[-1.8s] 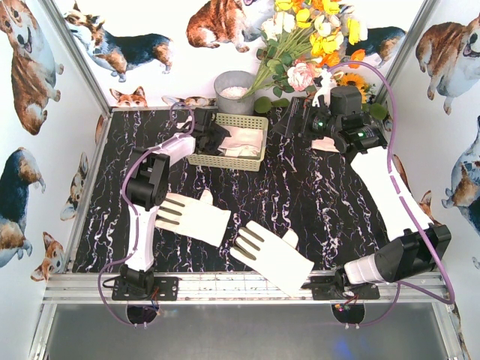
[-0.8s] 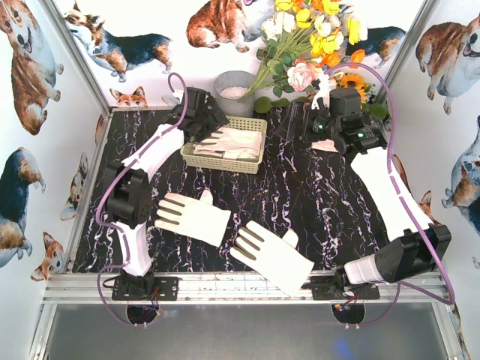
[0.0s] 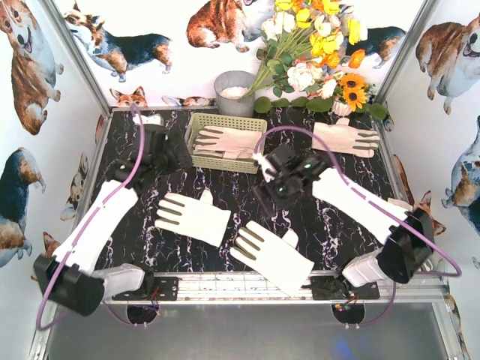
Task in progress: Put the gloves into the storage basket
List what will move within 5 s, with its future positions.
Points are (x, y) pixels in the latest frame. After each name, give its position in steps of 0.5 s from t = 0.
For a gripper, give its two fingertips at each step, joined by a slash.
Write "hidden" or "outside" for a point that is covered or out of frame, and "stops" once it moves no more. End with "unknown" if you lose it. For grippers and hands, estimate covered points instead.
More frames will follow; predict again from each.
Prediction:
white work glove with grey trim: (272, 256) (272, 256) (271, 252) (270, 246) (269, 230) (268, 226) (267, 224) (262, 225) (258, 226) (256, 228) (282, 215)
robot's left gripper: (166, 165)/(190, 158) (159, 183)/(184, 176) (165, 195)/(189, 188) (165, 195)/(188, 185) (172, 181)/(196, 174) (180, 175)/(204, 171) (212, 196)/(226, 199) (239, 220)/(246, 225) (243, 228)/(248, 232) (244, 229)/(249, 232) (238, 201)/(251, 209)
robot's right gripper: (265, 216)/(281, 207) (273, 241)/(289, 237) (275, 245)/(288, 243) (278, 245)/(278, 245) (284, 223)/(284, 223) (278, 211)/(291, 216) (292, 209)/(306, 216) (282, 211)/(293, 217) (273, 215)/(283, 220) (268, 220)/(272, 222) (285, 205)/(285, 205)

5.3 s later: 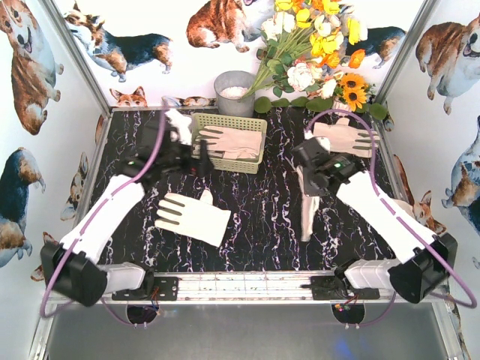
white work glove with grey trim: (309, 201) (303, 211) (291, 219) (286, 223) (287, 223) (282, 219) (271, 213) stops
robot's left gripper: (194, 162)/(214, 167) (175, 168)/(197, 169) (190, 168)/(209, 168) (234, 210)/(247, 212) (261, 225)/(269, 227) (259, 220)/(259, 220) (240, 215)/(247, 216) (217, 165)/(236, 168) (164, 138)/(185, 131) (158, 131)/(179, 123) (159, 130)/(179, 120)
robot's right gripper: (314, 191)/(314, 191) (277, 213)/(288, 210) (262, 207)/(282, 205) (293, 210)/(311, 217) (297, 217)/(312, 225) (296, 226)/(305, 231) (291, 219)/(300, 225) (312, 177)/(321, 189) (329, 166)/(333, 181) (329, 154)/(331, 168) (335, 146)/(335, 157)

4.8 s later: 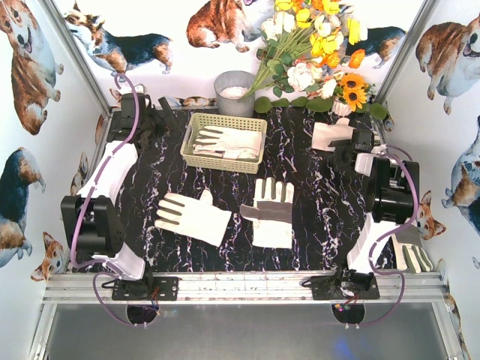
white work glove with grey trim: (344, 139) (345, 136) (345, 136) (329, 148) (310, 160) (288, 165) (266, 170) (259, 169) (259, 167) (257, 172) (255, 177)
robot's left gripper: (158, 131)/(178, 121) (159, 125)/(179, 115) (158, 124)/(178, 113) (167, 130)/(186, 121) (214, 141)/(232, 136) (238, 160)/(251, 152) (240, 174)/(250, 162) (253, 169)/(254, 155) (261, 168)/(254, 153) (256, 169)/(256, 161) (250, 164)/(250, 164)
robot's right gripper: (331, 147)/(332, 160) (337, 142)/(337, 149) (336, 146)/(336, 146) (331, 156)/(331, 156) (309, 160)/(309, 160) (287, 163)/(287, 163) (275, 160)/(275, 160) (269, 159)/(269, 159) (269, 160)/(269, 160) (271, 174)/(271, 174) (271, 182)/(271, 182)

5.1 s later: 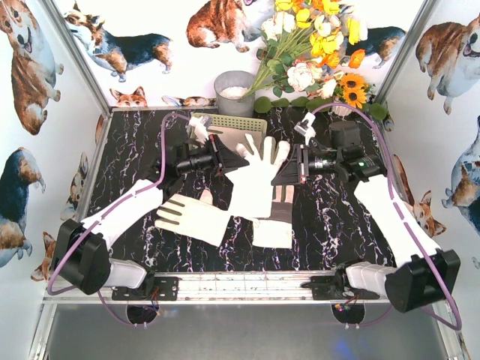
white work glove with grey trim: (255, 178) (266, 196) (273, 206) (273, 208) (271, 210) stops
robot's left gripper: (249, 163)/(249, 163) (255, 182)/(255, 182) (264, 192)/(264, 192) (260, 195)/(260, 195) (260, 200)/(260, 200) (256, 200)/(259, 200) (249, 187)/(262, 188) (253, 186)/(262, 186) (258, 190)/(262, 190) (254, 187)/(265, 187) (255, 195)/(262, 195)
robot's right gripper: (272, 182)/(272, 182) (285, 196)/(285, 196) (296, 214)/(296, 214) (294, 212)/(294, 212) (292, 215)/(292, 215) (291, 218)/(292, 218) (295, 202)/(303, 203) (289, 199)/(295, 201) (289, 208)/(291, 209) (288, 207)/(294, 209) (288, 210)/(296, 214)

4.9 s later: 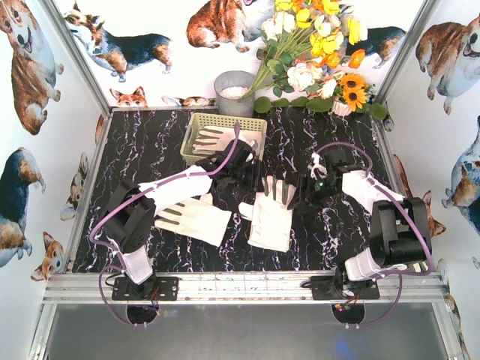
white work glove with grey trim: (270, 214) (270, 214) (271, 214) (271, 214) (273, 213) (278, 210) (274, 203) (270, 199) (267, 198) (265, 189) (262, 176)
white work glove with grey trim: (270, 212) (271, 212) (271, 213) (272, 213) (274, 212) (278, 208) (274, 201) (270, 197) (267, 195) (265, 187) (262, 173)
robot's left gripper: (256, 190)/(263, 190) (258, 207)/(261, 206) (255, 215)/(257, 215) (255, 215)/(257, 215) (257, 216)/(259, 216) (244, 200)/(261, 200) (249, 187)/(263, 188) (260, 188)/(267, 188) (261, 190)/(262, 190) (260, 188)/(260, 188) (254, 169)/(254, 169)
robot's right gripper: (288, 207)/(296, 211) (286, 218)/(294, 222) (283, 218)/(290, 223) (281, 217)/(288, 222) (280, 221)/(280, 221) (285, 212)/(285, 212) (280, 208)/(280, 208) (275, 203)/(275, 203) (275, 202)/(275, 202) (278, 198)/(278, 198) (271, 175)/(272, 174)

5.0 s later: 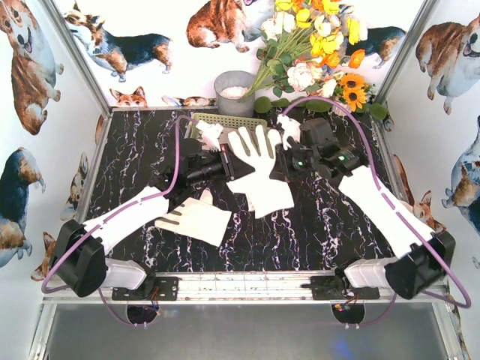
white work glove with grey trim: (262, 175) (251, 156) (244, 140) (240, 136) (233, 136) (229, 137) (228, 139) (230, 140) (233, 140) (235, 140) (238, 141)
white work glove with grey trim: (262, 172) (251, 153) (244, 137) (241, 132) (233, 131) (229, 132) (228, 134) (230, 135) (233, 136) (235, 137) (238, 138)
robot's left gripper: (254, 169)/(254, 169) (251, 153)/(251, 153) (243, 135)/(243, 135) (242, 130)/(242, 130) (235, 126)/(235, 126) (230, 125)/(230, 125) (230, 130)/(230, 130) (231, 126)/(231, 125) (233, 133)/(233, 133) (230, 132)/(230, 132) (235, 135)/(235, 135)
robot's right gripper: (271, 174)/(272, 174) (262, 156)/(262, 156) (255, 138)/(256, 137) (254, 131)/(255, 130) (245, 126)/(246, 125) (237, 124)/(238, 123) (235, 128)/(236, 127) (234, 121)/(238, 116) (231, 116)/(242, 105) (236, 105)/(250, 94) (247, 118)/(261, 108)

